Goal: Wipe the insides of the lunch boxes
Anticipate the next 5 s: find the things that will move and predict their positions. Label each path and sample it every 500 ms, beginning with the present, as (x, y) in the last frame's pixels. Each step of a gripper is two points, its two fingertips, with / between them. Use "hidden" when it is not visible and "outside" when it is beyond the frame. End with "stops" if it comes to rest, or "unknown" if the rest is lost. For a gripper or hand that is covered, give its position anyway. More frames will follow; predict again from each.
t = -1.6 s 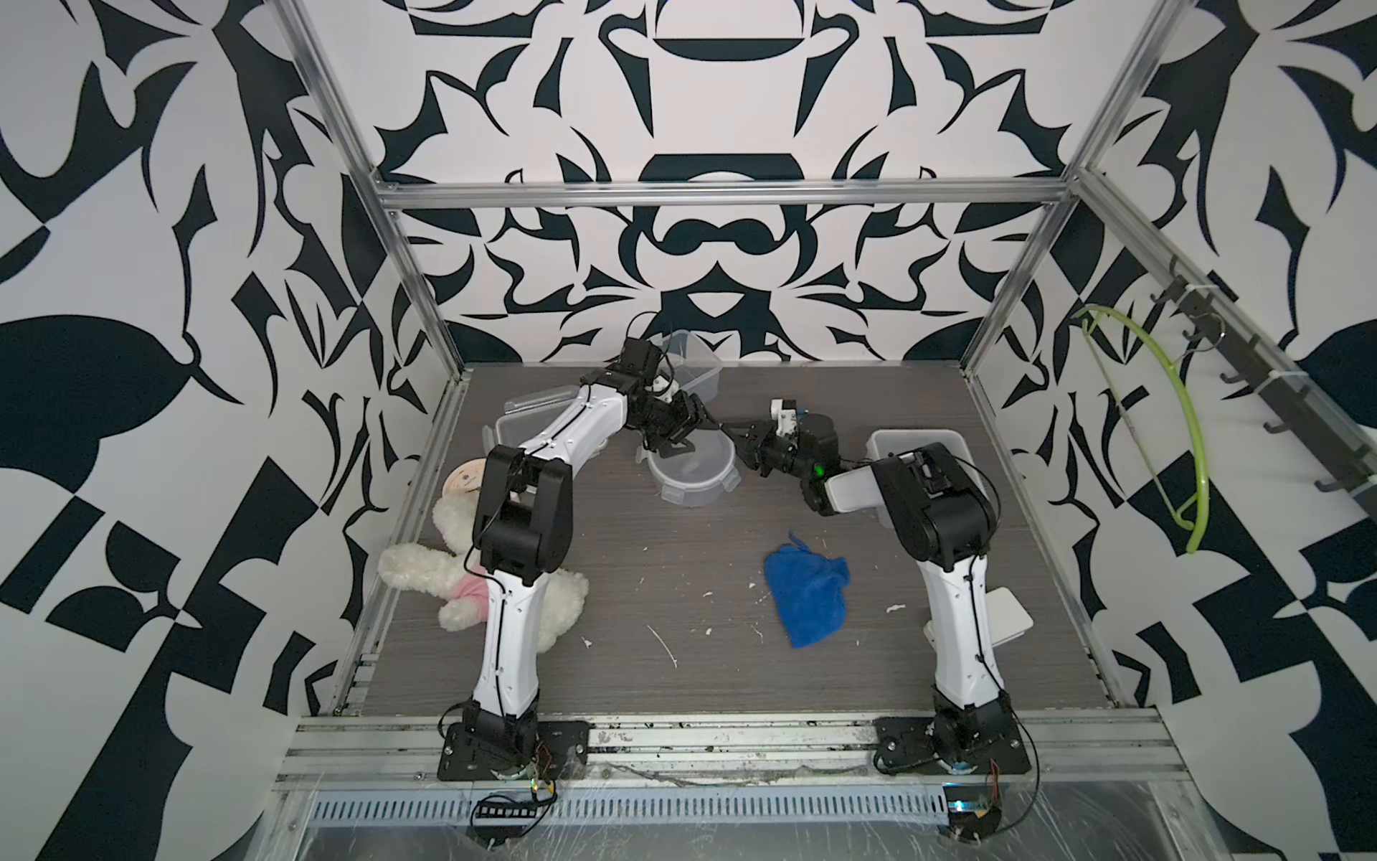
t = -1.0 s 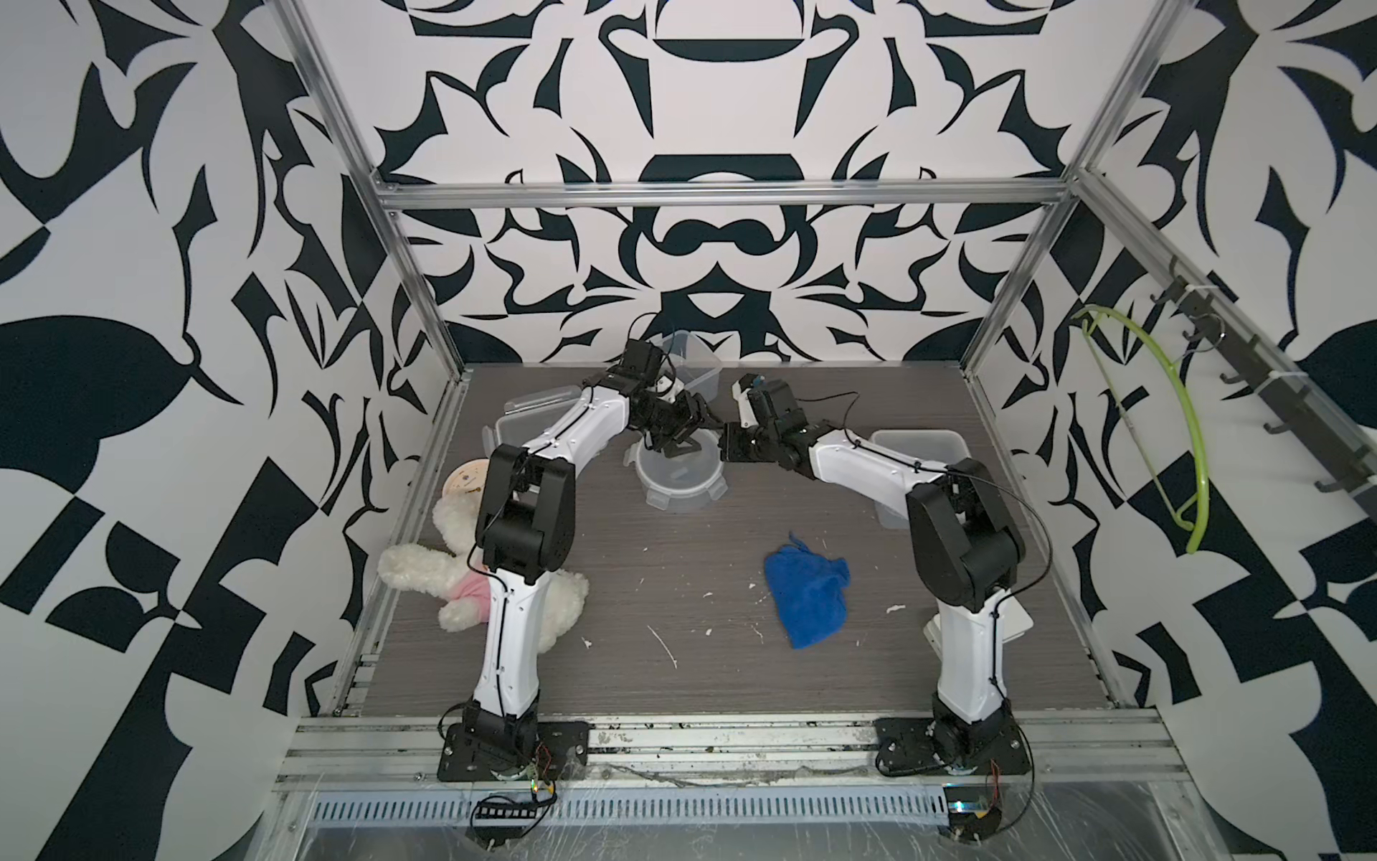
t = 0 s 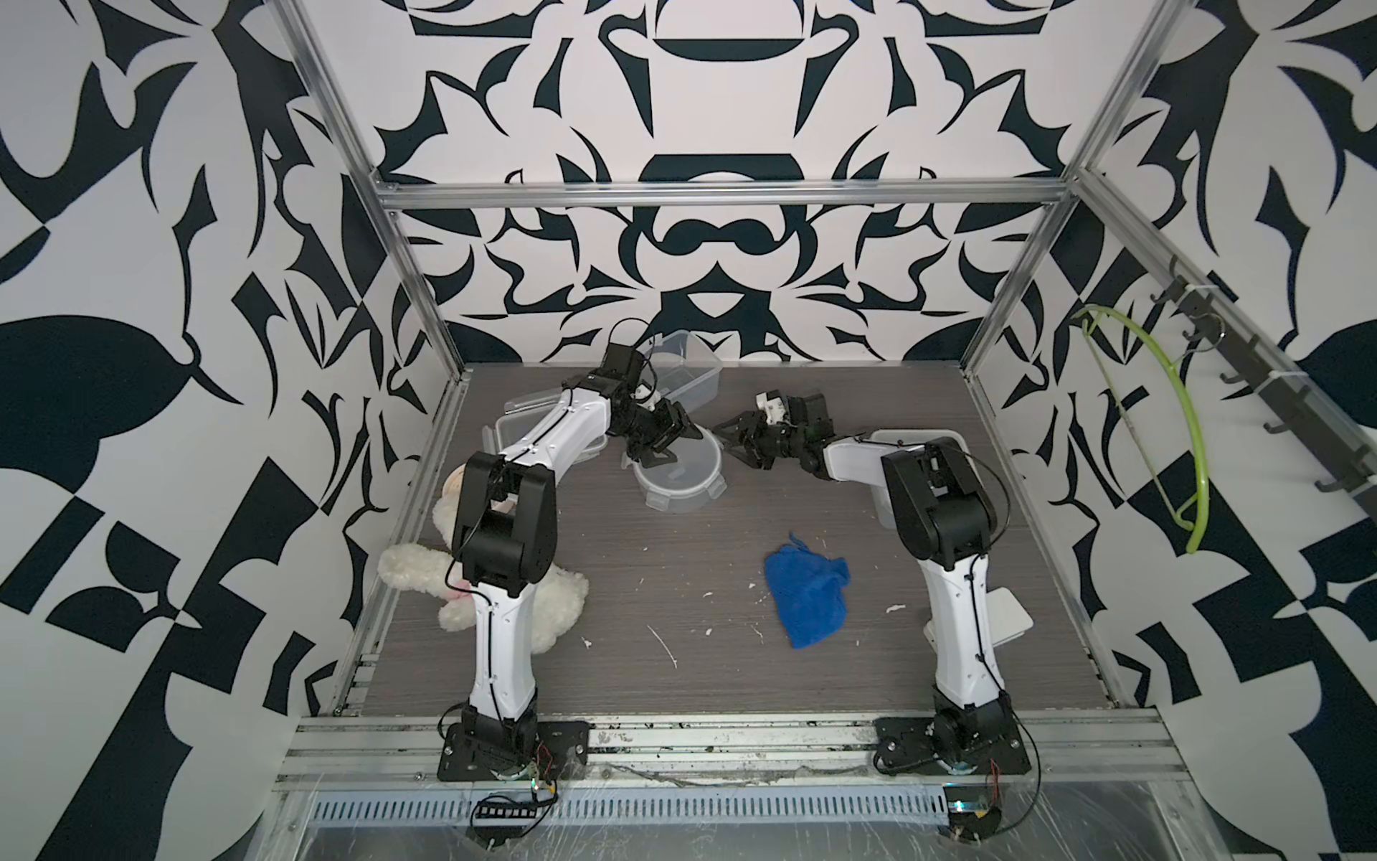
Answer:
round clear lunch box: (680, 471) (677, 473) (682, 472) (699, 467) (704, 463) (696, 467) (657, 483) (654, 484) (654, 484) (673, 477) (684, 477)
round clear lid: (678, 461) (675, 462) (676, 449) (683, 414) (769, 391) (796, 430) stops
blue cloth: (807, 590) (807, 590) (807, 590) (807, 590) (807, 590) (807, 590) (807, 590) (807, 592) (781, 575) (697, 452) (679, 450)
robot's left gripper: (677, 458)/(702, 437) (684, 457)/(706, 436) (665, 436)/(690, 408) (613, 381)/(635, 348) (622, 418)/(641, 388) (626, 432)/(646, 404) (634, 435)/(655, 406) (616, 485)/(644, 458) (617, 514)/(645, 486) (637, 498)/(647, 489) (648, 489)/(653, 486)
robot's right gripper: (713, 431)/(722, 446) (710, 427)/(711, 430) (706, 418)/(707, 420) (666, 375)/(667, 377) (788, 339)/(791, 339) (758, 433)/(768, 428) (758, 410)/(787, 400) (787, 559)/(826, 546) (787, 584)/(790, 584) (691, 412)/(693, 411) (655, 489)/(657, 488)

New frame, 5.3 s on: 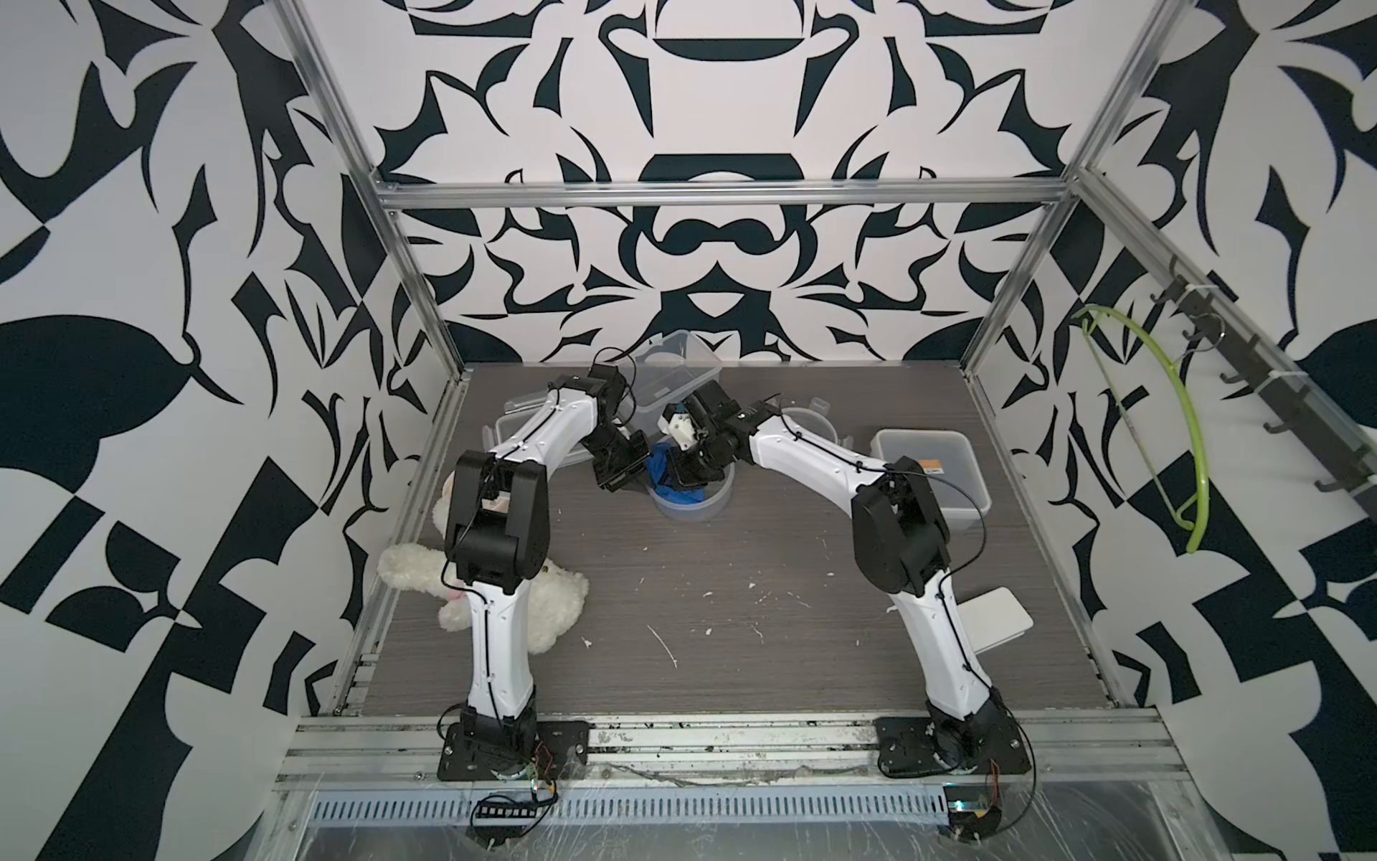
round clear lunch box: (688, 478) (696, 481) (698, 464) (701, 476) (708, 470) (707, 475) (715, 463) (705, 483) stops
blue cloth: (680, 474) (696, 473) (695, 452) (695, 477) (715, 462) (692, 479) (690, 448) (701, 451) (721, 480) (696, 509) (691, 511)
robot's right gripper: (660, 488)/(662, 488) (723, 477)/(725, 476) (680, 453)/(682, 452) (698, 494)/(700, 493) (720, 451)/(722, 449) (691, 477)/(693, 476) (671, 417)/(674, 416) (698, 436)/(700, 435) (748, 465)/(751, 464) (662, 527)/(664, 526) (697, 492)/(700, 491)

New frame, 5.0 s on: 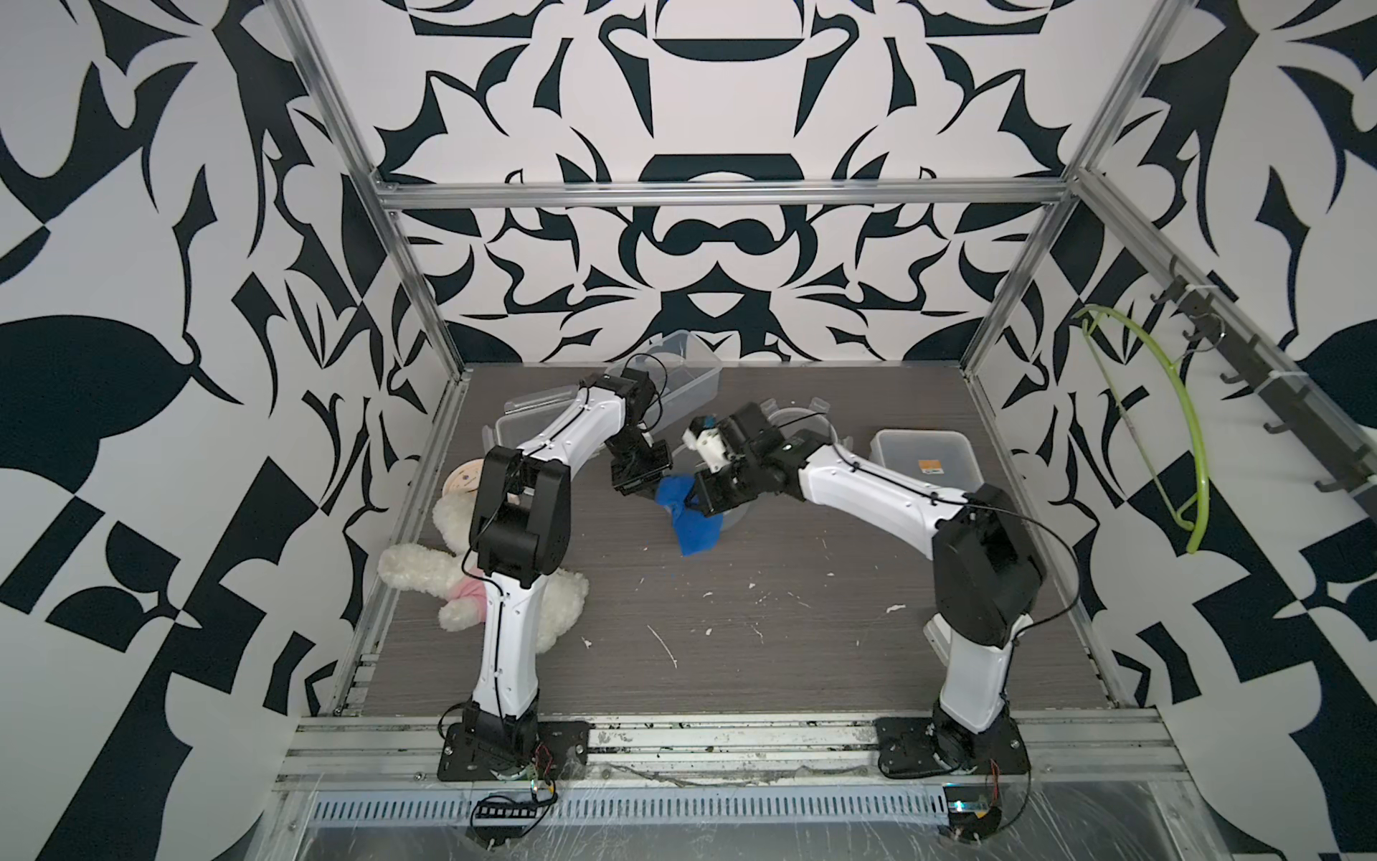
round clear lunch box: (712, 486) (704, 495) (707, 489) (704, 480) (679, 483) (633, 483) (608, 483) stops
blue cloth: (691, 512) (695, 493) (710, 491) (703, 480) (704, 455) (746, 459) (734, 569) (737, 597) stops
robot's left gripper: (661, 499)/(665, 497) (661, 500)/(665, 498) (666, 497)/(670, 496) (661, 493)/(665, 491) (662, 485)/(666, 483) (588, 501)/(592, 499) (553, 497)/(574, 489) (578, 451)/(607, 440) (717, 456)/(744, 447) (747, 493)/(771, 485) (757, 502)/(780, 492)
robot's right gripper: (689, 501)/(692, 500) (687, 497)/(690, 496) (728, 491)/(730, 489) (671, 479)/(673, 478) (678, 451)/(680, 452) (747, 437)/(750, 437) (715, 588)/(732, 575) (744, 607)/(787, 578) (837, 464)/(887, 471) (939, 415)/(989, 439) (907, 438)/(953, 459)

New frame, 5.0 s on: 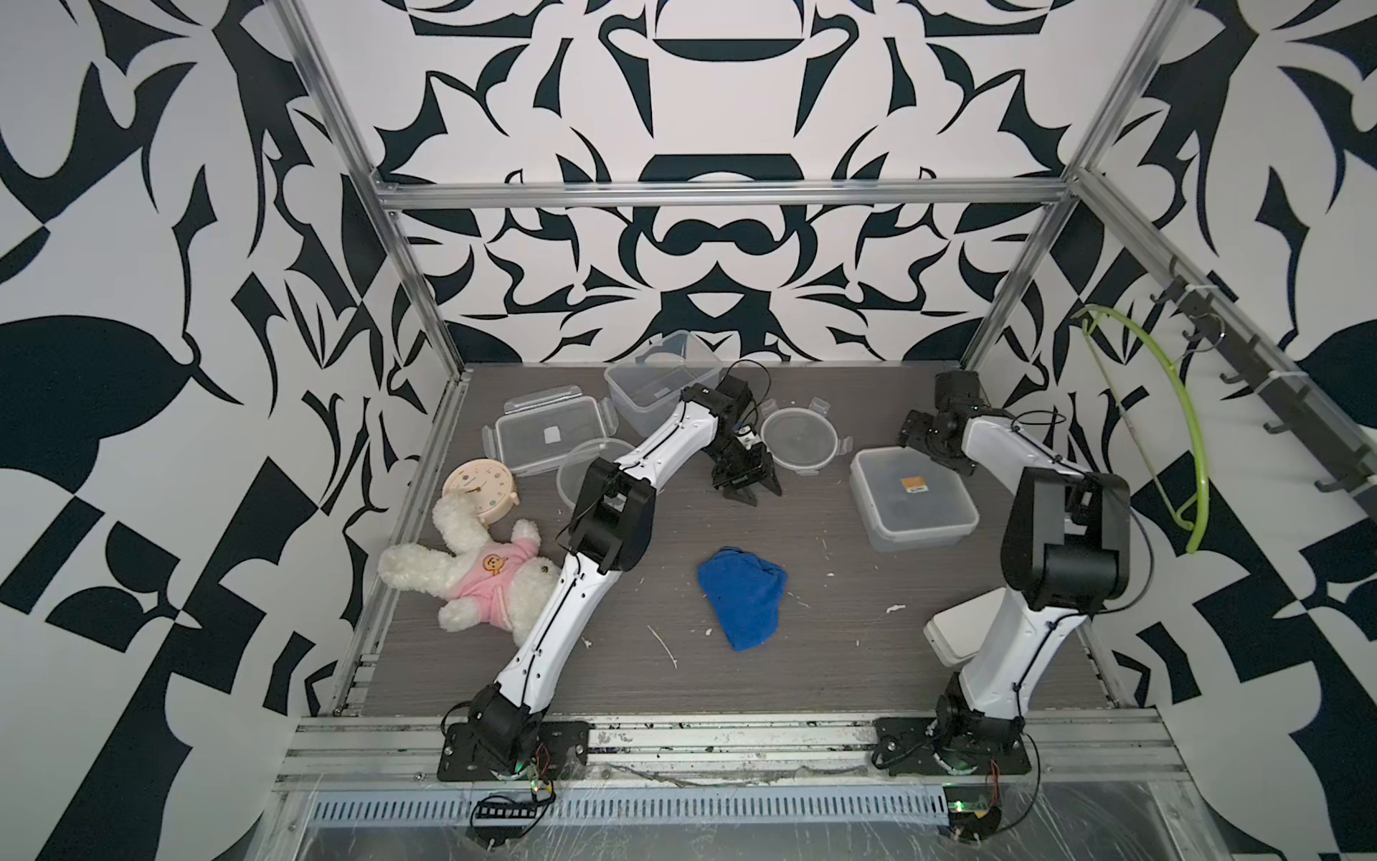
square lidded lunch box with orange sticker: (912, 495) (860, 515) (814, 531) (791, 521) (744, 490) (724, 479) (723, 480) stops
robot's left gripper: (757, 502)/(780, 492) (744, 517)/(767, 505) (703, 487)/(723, 472) (739, 518)/(766, 500) (684, 490)/(710, 471) (673, 435)/(700, 418) (714, 465)/(736, 452) (719, 472)/(736, 458) (724, 470)/(739, 456) (733, 470)/(748, 456) (688, 416)/(709, 400)
robot's right gripper: (907, 438)/(953, 459) (774, 446)/(816, 462) (820, 429)/(877, 436) (797, 527)/(844, 539) (737, 474)/(773, 488) (770, 472)/(803, 490) (766, 476)/(775, 489) (768, 474)/(770, 482) (764, 470)/(770, 478) (760, 465)/(780, 473) (767, 447)/(796, 451)

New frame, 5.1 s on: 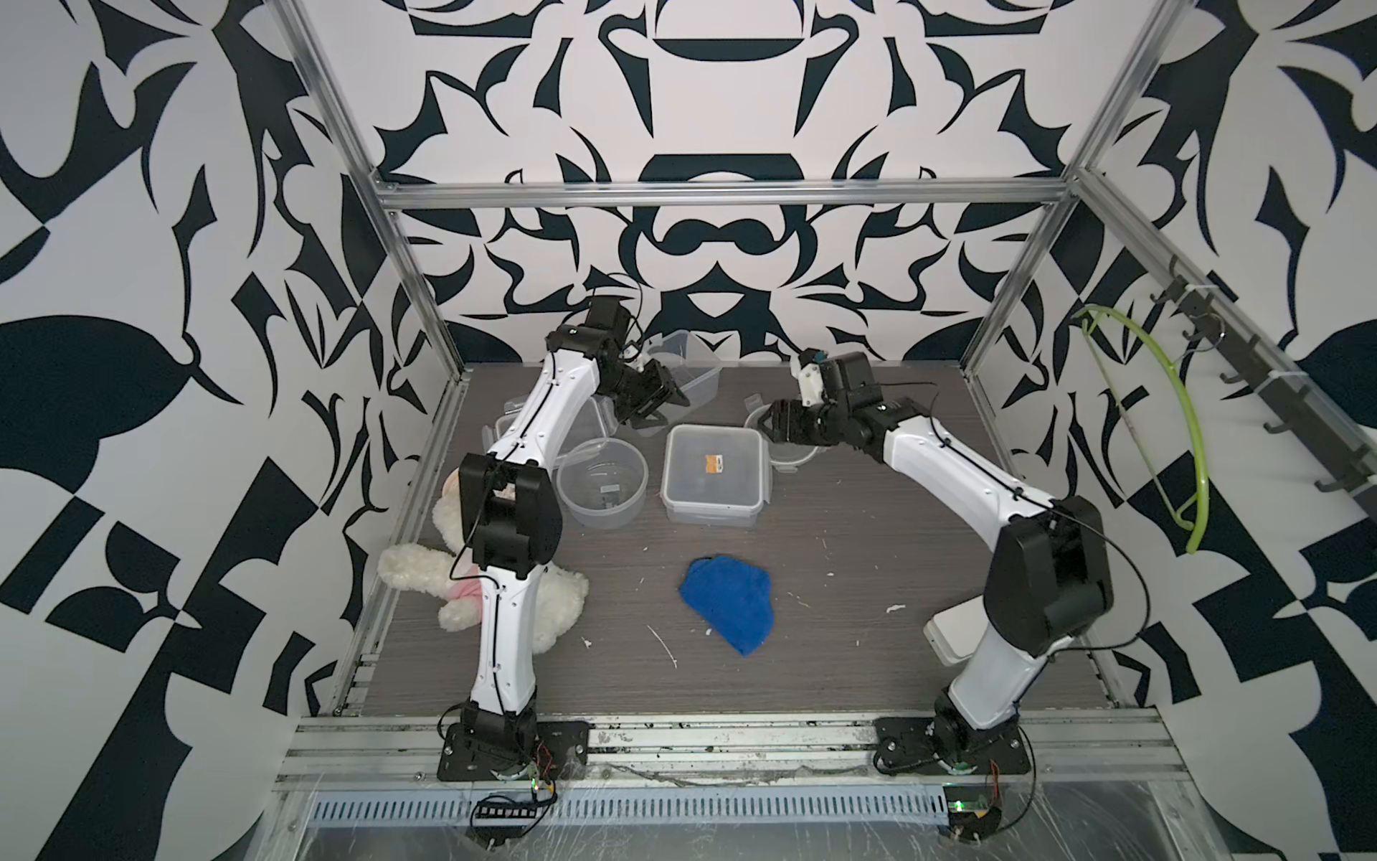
round clear lunch box: (602, 482) (602, 482) (602, 482) (602, 482) (602, 482) (602, 482) (579, 491) (557, 499) stops
square lidded lunch box with orange sticker: (714, 474) (714, 476) (733, 470) (744, 468) (742, 469) (736, 469) (694, 470) (656, 471) stops
robot's left gripper: (671, 422)/(691, 405) (682, 520)/(703, 506) (693, 493)/(715, 480) (689, 458)/(711, 446) (728, 448)/(748, 437) (739, 463)/(756, 452) (738, 474)/(754, 464) (741, 463)/(759, 451) (639, 399)/(662, 382) (619, 455)/(648, 443) (584, 454)/(615, 440)
robot's right gripper: (760, 425)/(789, 427) (719, 419)/(744, 420) (759, 453)/(784, 452) (783, 485)/(806, 493) (792, 458)/(796, 474) (784, 462)/(786, 478) (773, 466)/(774, 467) (770, 458)/(771, 459) (725, 460)/(732, 460) (720, 450)/(728, 450) (716, 451)/(725, 451)

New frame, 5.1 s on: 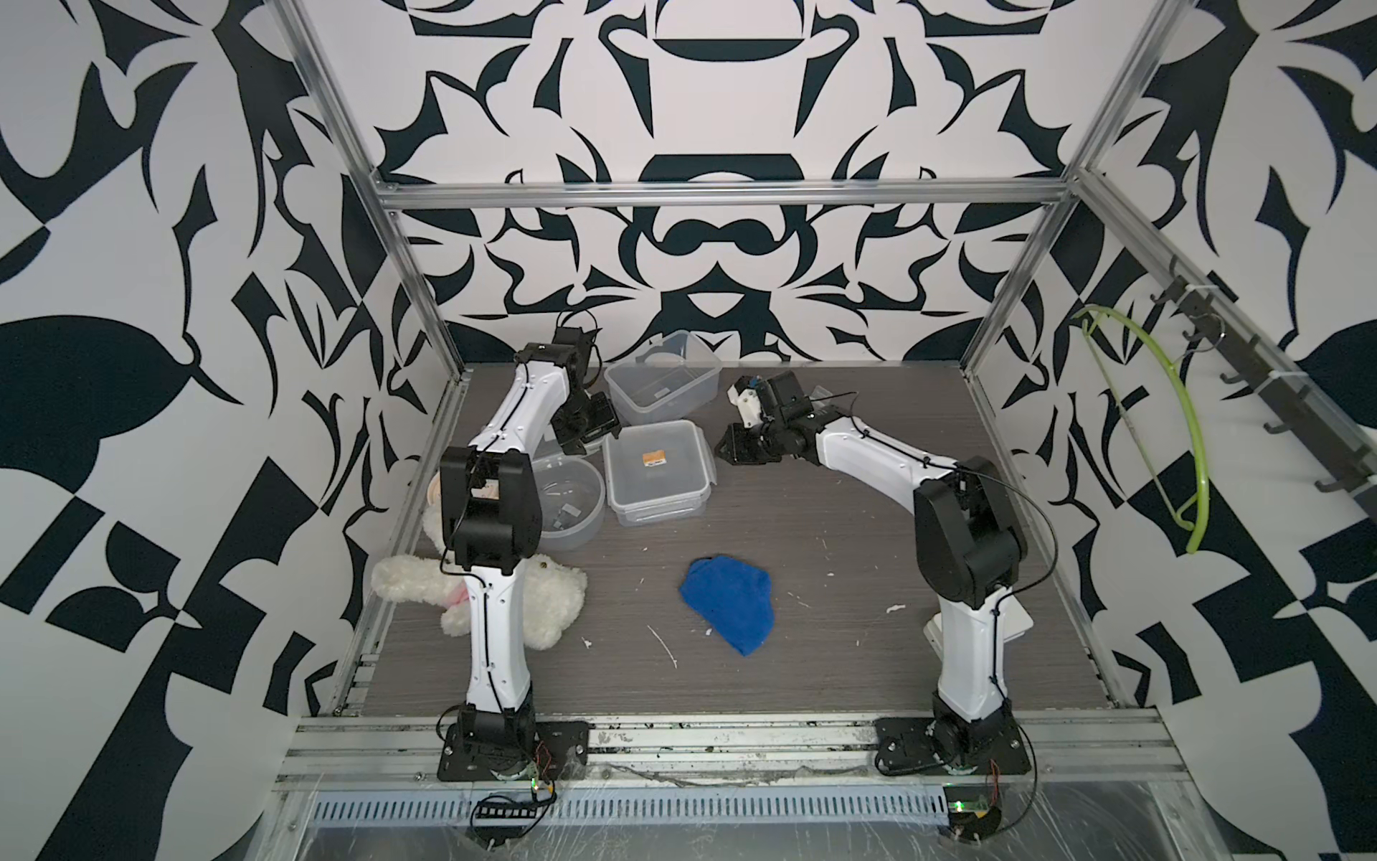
square lidded lunch box with orange sticker: (656, 471) (723, 478) (767, 482) (775, 482) (766, 494) (757, 505) (754, 512) (729, 508) (716, 508) (712, 505) (701, 495)
robot's left gripper: (587, 451)/(617, 436) (655, 451)/(682, 437) (724, 441)/(750, 428) (692, 492)/(721, 476) (721, 485)/(748, 469) (658, 448)/(684, 430) (681, 432)/(710, 417) (689, 448)/(718, 435) (697, 490)/(726, 477) (708, 499)/(734, 485) (706, 491)/(730, 475)
robot's right gripper: (716, 451)/(725, 451) (737, 462)/(748, 462) (789, 449)/(798, 450) (820, 446)/(821, 446) (822, 472)/(823, 472) (782, 479)/(784, 479) (847, 480)/(849, 481) (785, 530)/(787, 531) (801, 498)/(814, 513) (760, 507)/(770, 522) (746, 485)/(750, 496)

